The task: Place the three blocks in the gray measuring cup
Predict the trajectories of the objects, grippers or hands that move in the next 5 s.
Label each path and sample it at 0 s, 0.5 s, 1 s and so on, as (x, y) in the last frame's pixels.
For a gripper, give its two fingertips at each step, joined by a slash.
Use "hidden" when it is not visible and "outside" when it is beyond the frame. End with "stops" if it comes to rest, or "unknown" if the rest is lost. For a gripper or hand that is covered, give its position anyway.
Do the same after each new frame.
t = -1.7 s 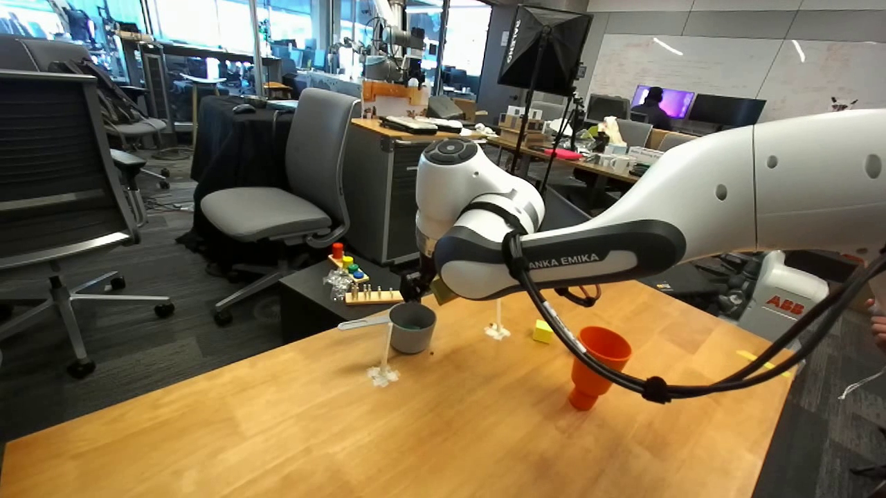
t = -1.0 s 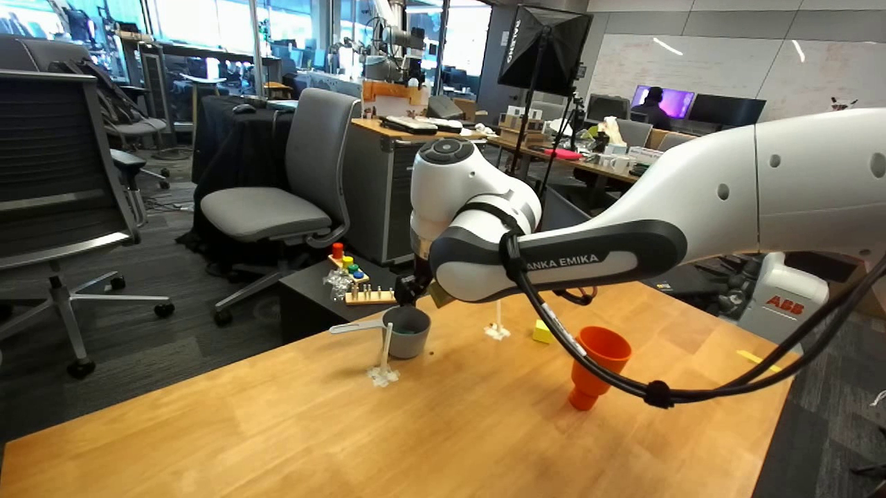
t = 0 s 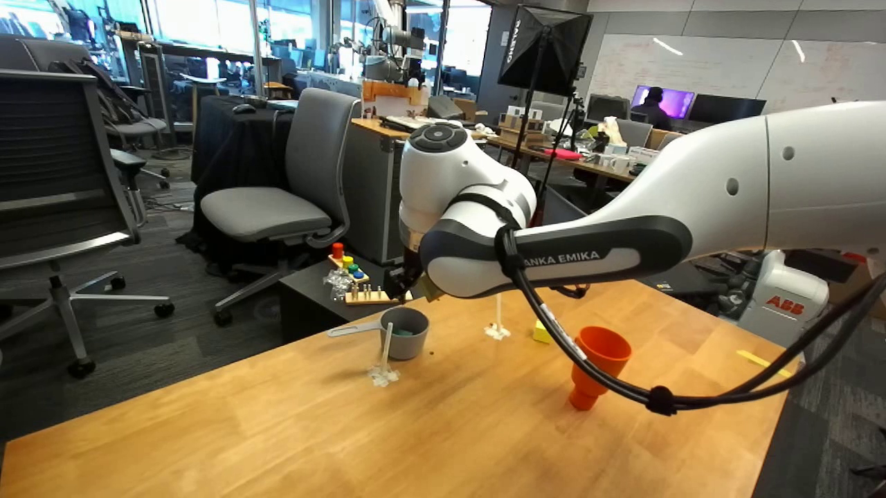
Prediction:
gray measuring cup: (400, 332) (400, 332) (400, 332) (400, 332) (400, 332) (401, 324) (400, 314) (399, 314) (396, 318) stops
green block: (401, 335) (401, 335) (401, 335) (401, 335) (401, 335) (401, 323) (399, 313) (397, 313) (395, 316) stops
gripper: (440, 280)/(403, 299) (431, 268)/(392, 288) (427, 275)/(387, 295) (428, 291)/(387, 310) (438, 297)/(398, 316) (436, 307)/(417, 316) (426, 307)/(422, 309) (424, 309)/(420, 310) (421, 310)/(417, 312) stops

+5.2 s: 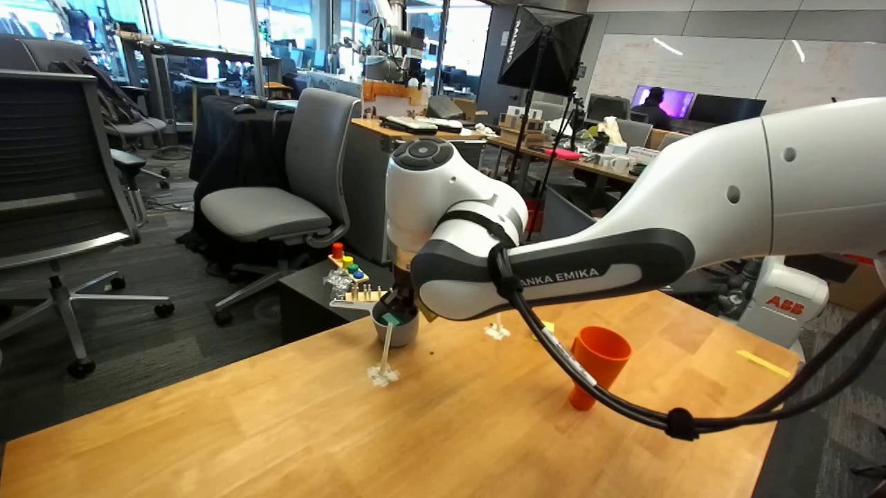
gray measuring cup: (390, 321) (372, 320) (354, 319) (346, 321) (358, 329) (371, 337) (435, 355) (520, 347) (552, 331) (555, 327) (537, 319)
green block: (390, 320) (372, 321) (354, 323) (346, 327) (358, 338) (371, 348) (436, 365) (520, 355) (553, 338) (556, 334) (538, 327)
gripper: (416, 308)/(412, 311) (398, 301)/(394, 303) (377, 299)/(373, 302) (365, 303)/(360, 306) (365, 297)/(360, 301) (377, 307)/(372, 312) (457, 334)/(452, 338) (551, 334)/(547, 337) (576, 314)/(572, 318) (573, 313)/(569, 316) (556, 305)/(552, 309)

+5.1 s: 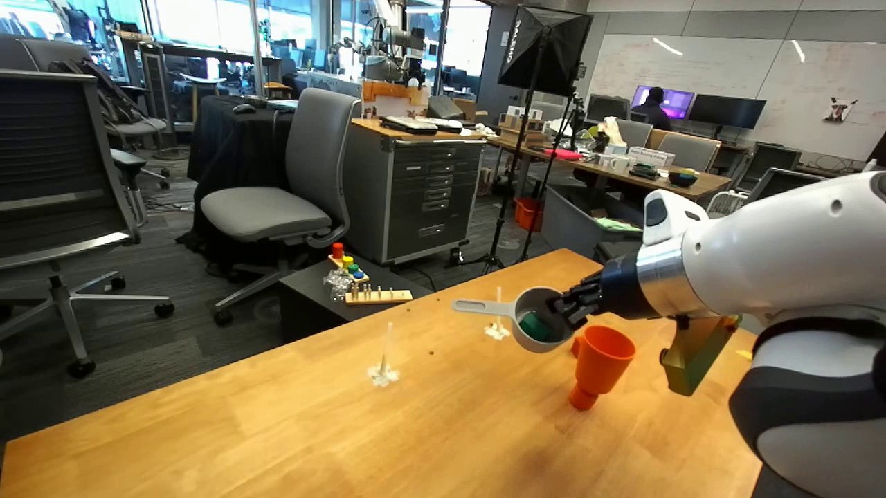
gray measuring cup: (534, 318) (504, 322) (484, 336) (480, 350) (477, 355) stops
green block: (536, 326) (504, 329) (484, 341) (480, 353) (476, 355) stops
gripper: (553, 304)/(549, 308) (521, 306)/(517, 310) (501, 324)/(497, 327) (498, 342)/(495, 345) (498, 339)/(483, 349) (504, 322)/(470, 343) (506, 287)/(468, 309) (575, 253)/(537, 270) (585, 256)/(550, 272) (550, 276)/(521, 289) (538, 317)/(511, 331)

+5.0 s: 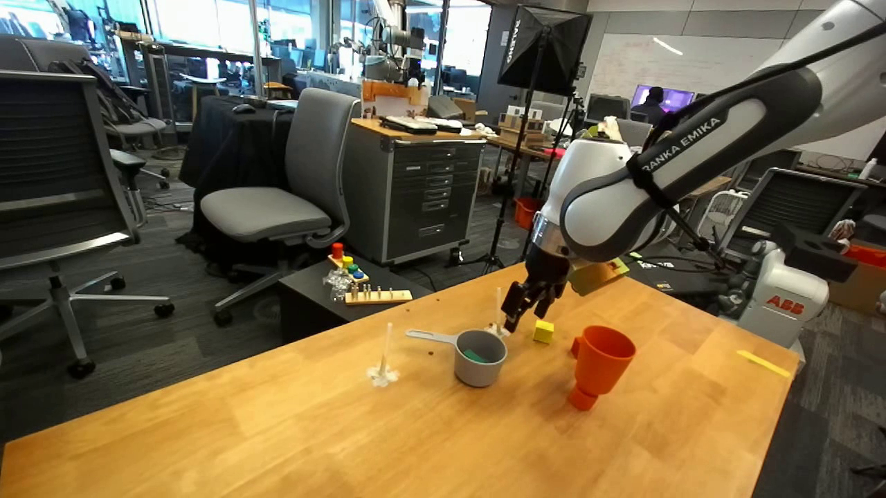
yellow block: (544, 332) (544, 332) (544, 332) (544, 332) (544, 332) (544, 332) (544, 332) (543, 332) (543, 332) (535, 330) (521, 314)
gripper: (538, 317)/(511, 331) (553, 308)/(524, 324) (558, 296)/(537, 321) (547, 304)/(534, 334) (521, 326)/(511, 350) (523, 316)/(510, 344) (534, 317)/(520, 344) (540, 327)/(531, 345) (540, 329)/(534, 338) (533, 331)/(527, 340) (516, 311)/(508, 321)

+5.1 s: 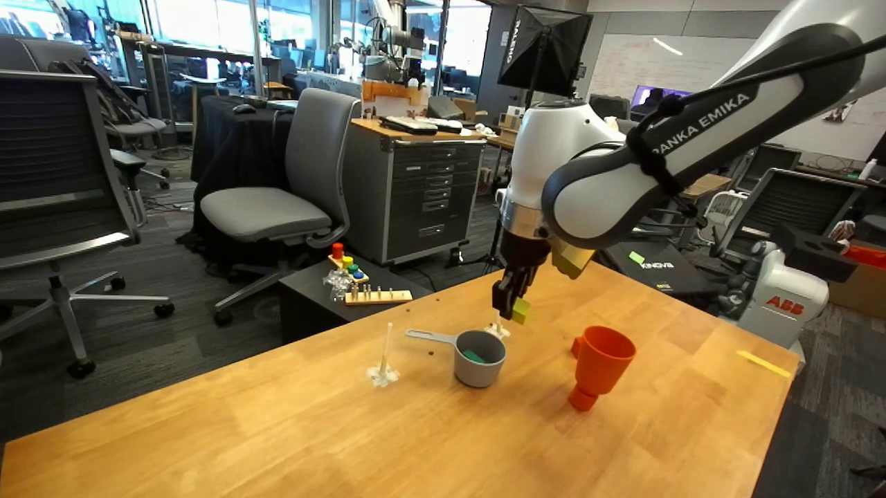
yellow block: (519, 311) (502, 310) (489, 328) (486, 346) stops
gripper: (513, 309)/(506, 318) (494, 302)/(485, 312) (484, 313)/(475, 323) (490, 310)/(469, 333) (508, 293)/(481, 319) (557, 283)/(530, 306) (586, 302)/(550, 316) (596, 326)/(554, 329) (600, 344)/(557, 343) (594, 356)/(561, 356) (593, 357)/(561, 356)

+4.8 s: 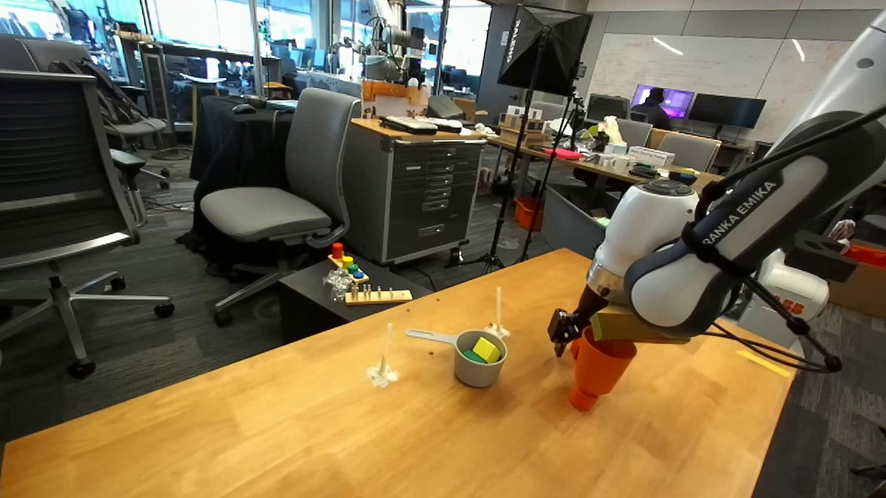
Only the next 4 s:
red block: (580, 347) (580, 347) (573, 337) (565, 324) (556, 311) (522, 312) (502, 307) (495, 317) (481, 334)
gripper: (597, 356)/(559, 355) (585, 358)/(567, 358) (581, 357)/(563, 358) (572, 337)/(555, 338) (561, 319)/(544, 321) (525, 320)/(508, 325) (508, 308)/(490, 315) (502, 320)/(485, 329) (493, 332)/(468, 348)

